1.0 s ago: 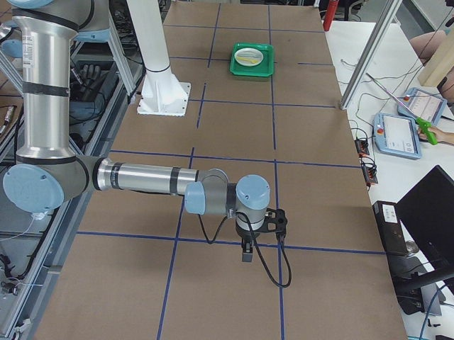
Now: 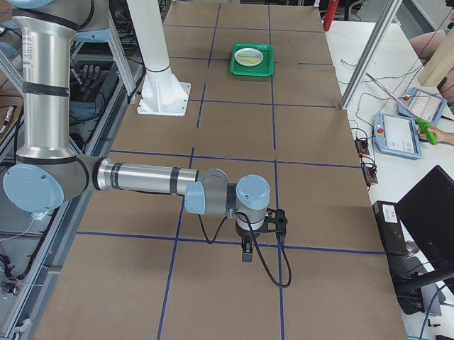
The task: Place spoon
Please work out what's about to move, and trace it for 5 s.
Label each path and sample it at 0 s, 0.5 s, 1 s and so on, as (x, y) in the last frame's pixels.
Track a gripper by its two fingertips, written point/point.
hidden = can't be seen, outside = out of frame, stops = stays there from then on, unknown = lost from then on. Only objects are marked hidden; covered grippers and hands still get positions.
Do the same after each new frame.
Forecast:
robot's left gripper: outside outside/(253, 3) (260, 19)/(257, 23) (258, 42)/(254, 48) (254, 54)/(249, 60) (252, 58)/(247, 63) (251, 60)/(247, 64) stops

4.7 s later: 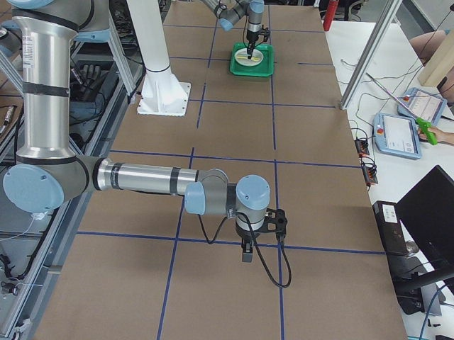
yellow plastic spoon: (249, 57) (249, 63) (249, 67) stops
robot's left gripper: (248, 60)/(248, 61) (250, 64)/(250, 65) (248, 71)/(248, 72) (248, 72)/(248, 73) (252, 66)/(252, 71) (267, 38)/(267, 43) (268, 2)/(266, 7) outside outside stops

